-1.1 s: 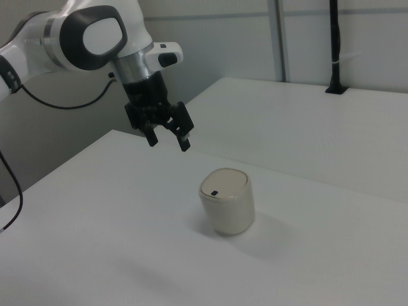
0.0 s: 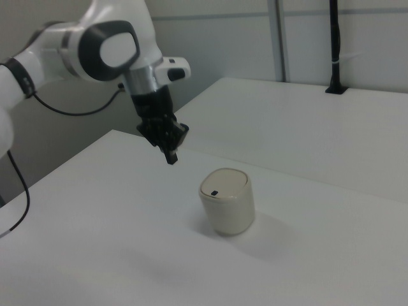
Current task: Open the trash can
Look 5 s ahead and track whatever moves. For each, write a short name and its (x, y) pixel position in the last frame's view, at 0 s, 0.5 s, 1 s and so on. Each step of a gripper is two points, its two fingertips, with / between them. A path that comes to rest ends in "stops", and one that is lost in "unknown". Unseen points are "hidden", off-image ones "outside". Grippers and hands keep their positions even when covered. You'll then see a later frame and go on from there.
cream trash can lid: (224, 182) (225, 183) (225, 183) (227, 176) (230, 163) stops
black robot gripper: (170, 163)/(174, 162) (189, 176)/(192, 175) (207, 189)/(210, 188) (206, 186)/(209, 185) (191, 171)/(194, 170) (177, 160)/(190, 162) (164, 150)/(190, 155) (157, 144)/(190, 151) (159, 145)/(192, 152) stops

